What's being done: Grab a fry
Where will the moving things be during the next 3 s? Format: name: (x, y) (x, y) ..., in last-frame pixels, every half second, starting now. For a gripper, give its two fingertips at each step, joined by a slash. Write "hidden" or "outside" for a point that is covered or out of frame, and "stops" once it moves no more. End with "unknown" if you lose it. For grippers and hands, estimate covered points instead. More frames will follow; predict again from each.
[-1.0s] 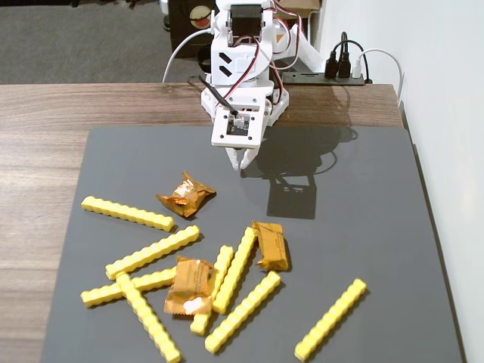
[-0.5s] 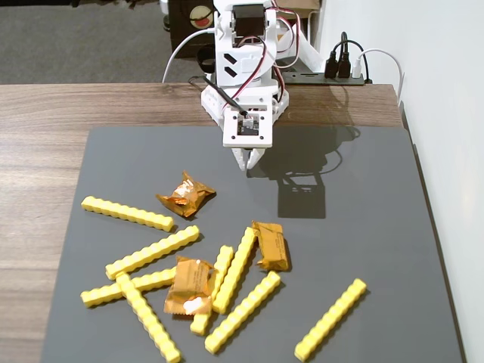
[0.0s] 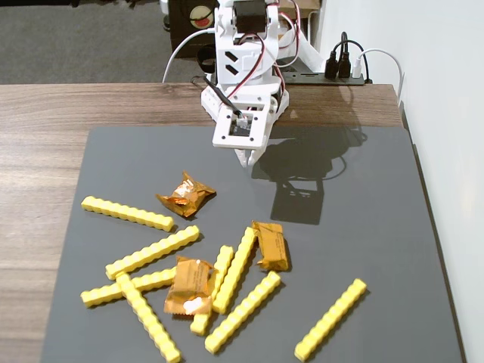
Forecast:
yellow crinkle fry: (153, 252) (153, 252) (153, 252) (153, 252) (153, 252) (152, 249) (151, 234)
gripper: (247, 165)/(247, 165) (241, 160)/(242, 160) (202, 186)/(202, 186) (187, 214)/(187, 215) (175, 228)/(185, 240) (183, 236)/(187, 241) (184, 221)/(187, 225)

